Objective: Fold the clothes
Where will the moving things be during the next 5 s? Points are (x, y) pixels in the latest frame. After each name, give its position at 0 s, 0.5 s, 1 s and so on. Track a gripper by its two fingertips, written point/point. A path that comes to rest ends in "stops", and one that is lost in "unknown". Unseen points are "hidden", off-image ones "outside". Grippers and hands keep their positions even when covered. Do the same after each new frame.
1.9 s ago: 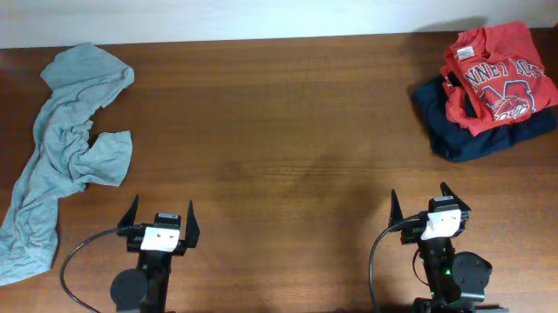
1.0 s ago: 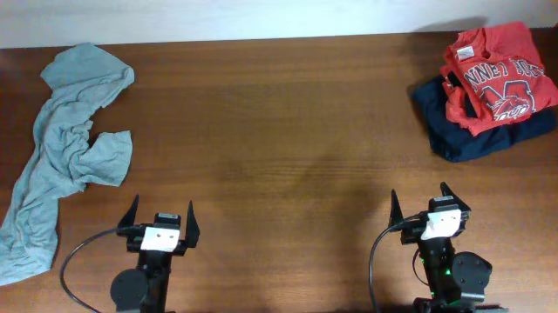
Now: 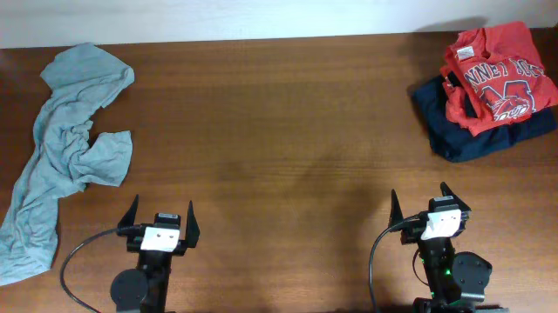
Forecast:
robot's left gripper: (139, 198)/(188, 204) (139, 198)/(188, 204) (131, 200)/(181, 203) (119, 201)/(170, 200) (174, 190)/(219, 213) (176, 145)/(220, 172) (203, 120)/(234, 147) (163, 113)/(205, 120) (136, 127)/(181, 121) (89, 179)/(125, 150) (98, 175)/(118, 157)
robot's right gripper: (395, 191)/(441, 184) (394, 191)/(441, 184) (395, 191)/(442, 184) (378, 198)/(421, 182) (378, 198)/(418, 176) (371, 152)/(400, 122) (330, 104)/(336, 77) (336, 118)/(366, 114) (346, 128)/(379, 129) (328, 139)/(364, 134) (310, 148)/(345, 139)

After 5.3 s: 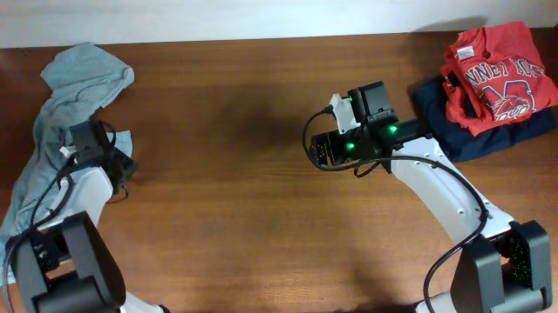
light blue t-shirt: (63, 158) (63, 158) (63, 157) (70, 150) (102, 131) (134, 112) (168, 96) (223, 93) (226, 100) (223, 104) (222, 109)
robot's left gripper: (104, 182)/(120, 164) (106, 187)/(122, 169) (110, 175)/(110, 175) (93, 129)/(93, 129) (41, 47)/(41, 47) outside outside outside outside outside outside
robot's right gripper: (311, 152)/(346, 142) (312, 155)/(348, 145) (312, 155)/(348, 146) (311, 155)/(346, 146) (307, 155)/(341, 146) (305, 152)/(340, 142) (328, 142)/(364, 134) (321, 132)/(355, 123) (289, 106)/(320, 104) (264, 114)/(290, 116) (251, 120)/(280, 119)

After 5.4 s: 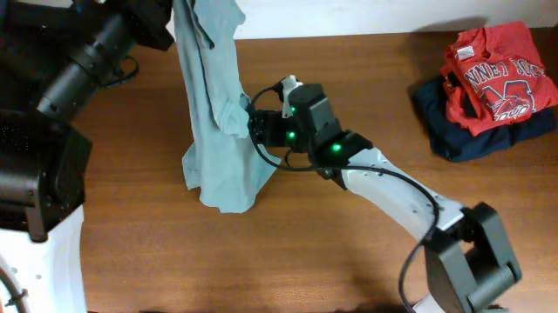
light blue t-shirt: (221, 112) (226, 112) (230, 112) (227, 115) (205, 138) (188, 167) (219, 156) (257, 128) (266, 143) (266, 154) (266, 154)
robot's left gripper: outside outside outside (70, 4)/(70, 4) outside outside (75, 8)/(75, 8) outside (212, 7)/(222, 7) (192, 27)/(238, 27) (177, 103)/(229, 103)
robot's right gripper: (248, 121)/(269, 121) (295, 119)/(295, 119) (362, 72)/(362, 72) (395, 79)/(396, 78) (408, 85)/(408, 85) (416, 89)/(416, 89) (398, 71)/(399, 71) (400, 65)/(401, 65) (391, 73)/(391, 73) (388, 59)/(424, 75) (405, 66)/(443, 83)

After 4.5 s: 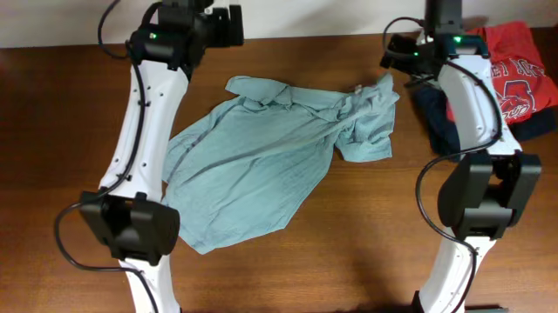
light blue t-shirt: (266, 154) (266, 154) (266, 154) (266, 154) (266, 154) (266, 154) (266, 154) (266, 154) (269, 148) (273, 140) (271, 138)
robot's left gripper: (192, 27)/(238, 27) (177, 103)/(229, 103) (203, 171)/(247, 174) (216, 234)/(257, 236) (214, 251)/(248, 251) (213, 246)/(246, 243) (214, 243)/(231, 241) (222, 245)/(222, 245) (221, 220)/(221, 220) (201, 184)/(201, 184) (190, 180)/(210, 174)
robot's right gripper: (388, 59)/(424, 75) (405, 66)/(443, 83) (400, 73)/(439, 86) (400, 73)/(439, 85) (399, 77)/(438, 88) (399, 77)/(438, 88) (399, 77)/(438, 88) (399, 78)/(438, 89) (397, 98)/(436, 110) (373, 132)/(409, 144) (368, 139)/(402, 152)

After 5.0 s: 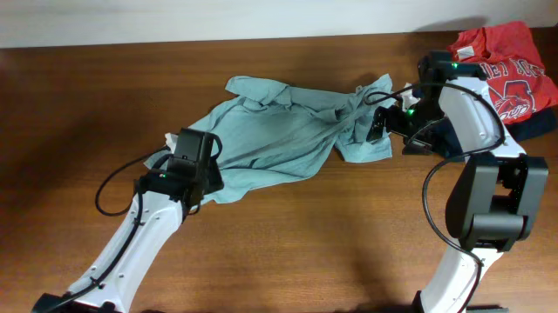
light blue t-shirt: (271, 138) (271, 138) (271, 138) (271, 138) (271, 139) (272, 138) (275, 134) (276, 132) (276, 130) (276, 128) (285, 118)
robot's left gripper: (190, 180)/(210, 174) (200, 204)/(206, 202) (196, 200)/(212, 196) (193, 190)/(209, 186) (202, 185)/(203, 185) (202, 170)/(202, 170) (195, 156)/(195, 156) (195, 155)/(195, 155) (195, 154)/(195, 154) (183, 144)/(183, 144) (126, 87)/(126, 87)
robot's right gripper: (368, 139)/(402, 152) (368, 137)/(402, 150) (367, 137)/(401, 150) (367, 137)/(401, 149) (367, 137)/(401, 149) (367, 137)/(401, 149) (374, 127)/(406, 140) (374, 147)/(404, 158) (370, 146)/(387, 151) (383, 155)/(383, 155) (465, 74)/(466, 74)

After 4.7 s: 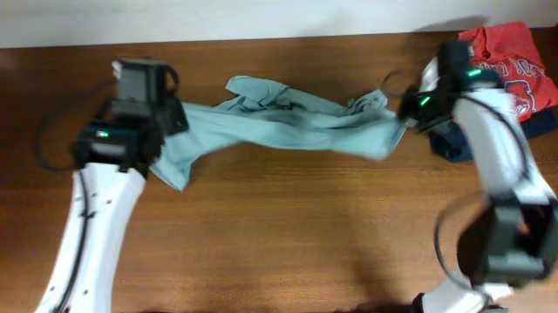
light blue t-shirt: (269, 124) (295, 114) (287, 151) (282, 174) (292, 166) (291, 159) (282, 153) stops
robot's left gripper: (161, 112)/(161, 112) (112, 81)/(112, 81) (58, 118)/(58, 118) (72, 152)/(72, 152) (117, 98)/(117, 98) (138, 74)/(138, 74) (162, 78)/(162, 78) (151, 79)/(181, 71) (135, 71)/(178, 64) (128, 90)/(178, 82) (103, 116)/(164, 100)
robot's right gripper: (407, 117)/(407, 117) (487, 76)/(488, 77) (548, 99)/(549, 99) (548, 133)/(549, 133) (504, 87)/(505, 87) (435, 53)/(436, 53) (386, 51)/(387, 51) (365, 48)/(396, 50) (370, 55)/(408, 60) (391, 56)/(437, 64) (367, 84)/(416, 91)

